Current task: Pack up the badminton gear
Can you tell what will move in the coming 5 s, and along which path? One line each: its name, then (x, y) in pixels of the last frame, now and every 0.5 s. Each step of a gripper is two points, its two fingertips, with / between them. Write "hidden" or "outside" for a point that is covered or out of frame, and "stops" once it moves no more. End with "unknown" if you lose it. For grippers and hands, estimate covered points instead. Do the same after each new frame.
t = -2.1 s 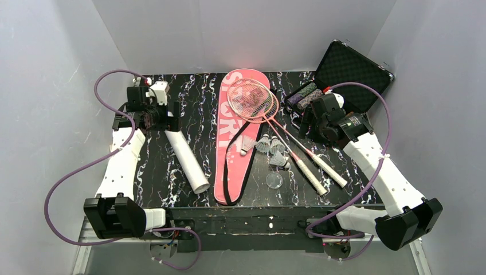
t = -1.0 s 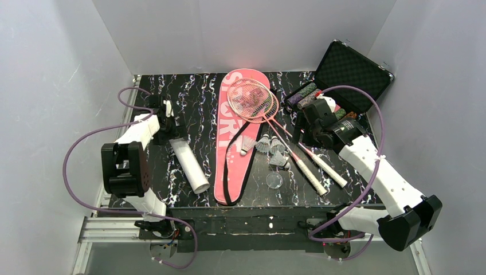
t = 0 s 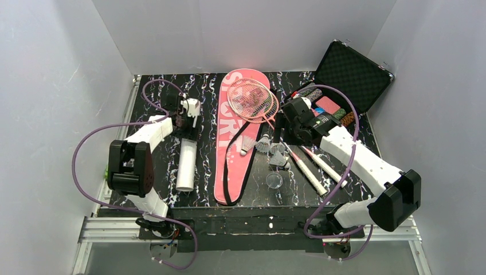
white shuttlecock tube: (188, 151) (185, 156) (185, 156) (184, 151) (183, 149) (182, 151) (185, 150) (188, 150) (195, 162) (198, 161) (199, 160)
white shuttlecock: (247, 145) (247, 145) (247, 145) (247, 145) (247, 145) (247, 145) (247, 145) (249, 139) (261, 113) (245, 125) (234, 135)
robot's left gripper: (184, 137)/(197, 140) (181, 144)/(197, 154) (178, 153)/(193, 162) (181, 154)/(192, 162) (176, 151)/(187, 162) (177, 152)/(187, 162) (180, 151)/(189, 162) (184, 154)/(191, 167) (190, 162)/(193, 178) (193, 161)/(196, 177) (194, 160)/(197, 176)
robot's right gripper: (276, 139)/(298, 142) (268, 136)/(289, 139) (261, 131)/(282, 133) (246, 130)/(261, 130) (242, 130)/(254, 130) (240, 134)/(249, 134) (244, 138)/(247, 138) (247, 126)/(247, 126) (261, 109)/(261, 109) (243, 124)/(243, 124) (230, 129)/(234, 128)

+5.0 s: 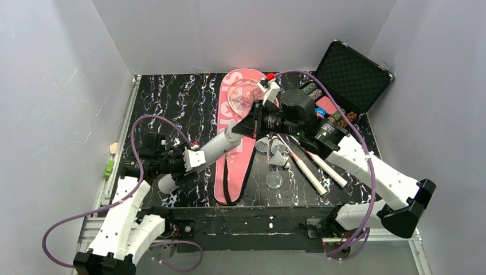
white shuttlecock tube: (199, 160) (200, 161) (201, 161) (201, 162) (202, 165) (201, 169) stops
robot's left gripper: (194, 160)/(197, 176) (194, 161)/(197, 177) (196, 161)/(199, 178) (197, 161)/(200, 178) (197, 164)/(200, 181) (195, 168)/(198, 184) stops
robot's right gripper: (233, 129)/(233, 129) (240, 125)/(249, 123) (238, 134)/(249, 133) (236, 141)/(246, 139) (238, 132)/(253, 130) (256, 128)/(272, 137) (249, 140)/(265, 150) (253, 132)/(266, 142) (262, 133)/(269, 138) (263, 136)/(274, 144) (264, 139)/(274, 147)

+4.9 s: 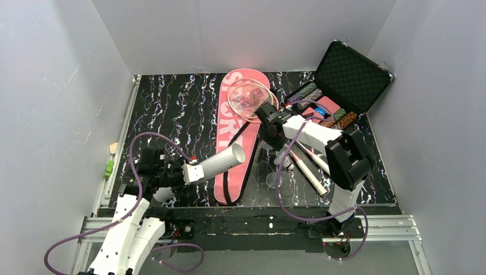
white shuttlecock: (267, 143) (264, 146) (266, 142) (267, 135) (265, 125) (261, 137) (253, 163) (244, 167) (244, 168) (249, 162) (253, 155)
robot's right gripper: (263, 139)/(274, 148) (257, 136)/(269, 146) (261, 137)/(270, 144) (271, 137)/(271, 137) (263, 121)/(263, 121) (265, 146)/(265, 146) (257, 168)/(257, 168) (247, 173)/(247, 173) (245, 168)/(252, 162) (262, 157)/(273, 154) (262, 149)/(272, 151)

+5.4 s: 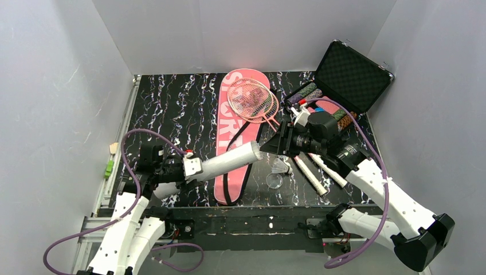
white shuttlecock: (256, 150) hidden hidden hidden hidden hidden hidden (240, 158) stops
robot's left gripper: (202, 167)/(205, 183) (203, 165)/(206, 181) (204, 164)/(207, 180) (206, 157)/(209, 180) (210, 152)/(212, 177) (216, 155)/(216, 180) (217, 158)/(217, 182) (218, 166)/(217, 180) (215, 167)/(215, 182) stops
robot's right gripper: (260, 147)/(270, 149) (256, 151)/(263, 153) (249, 150)/(253, 152) (249, 154)/(249, 154) (248, 151)/(249, 151) (244, 155)/(245, 155) (238, 155)/(238, 155) (238, 156)/(239, 155) (267, 135)/(284, 136) (277, 158)/(297, 161) (273, 162)/(287, 163)

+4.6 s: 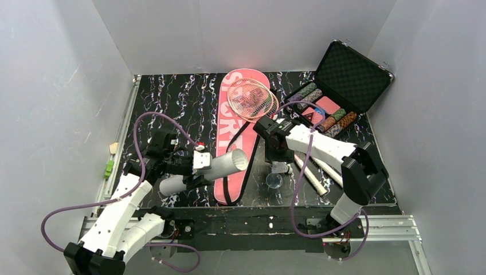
white shuttlecock: (281, 166) (281, 166) (281, 166) (280, 151) (271, 146) (255, 149) (245, 156) (241, 160) stops
robot's right gripper: (272, 162)/(287, 163) (275, 163)/(286, 163) (281, 161)/(282, 161) (284, 150)/(284, 150) (275, 144)/(275, 144) (258, 145)/(258, 145) (250, 154)/(251, 154) (250, 155)/(257, 155) (242, 160)/(251, 160) (232, 162)/(243, 161) (266, 139)/(281, 141)

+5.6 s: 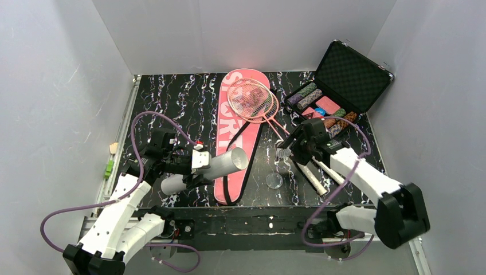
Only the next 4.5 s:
white shuttlecock: (283, 150) (285, 150) (287, 151) (285, 149) (268, 144) (255, 156) (245, 163) (240, 164) stops
robot's right gripper: (280, 145)/(291, 157) (276, 145)/(283, 153) (283, 146)/(283, 147) (281, 140)/(281, 140) (269, 148)/(269, 148) (259, 164)/(259, 164) (242, 164)/(242, 164) (232, 165)/(237, 162) (246, 164)/(255, 159) (241, 160)/(251, 157)

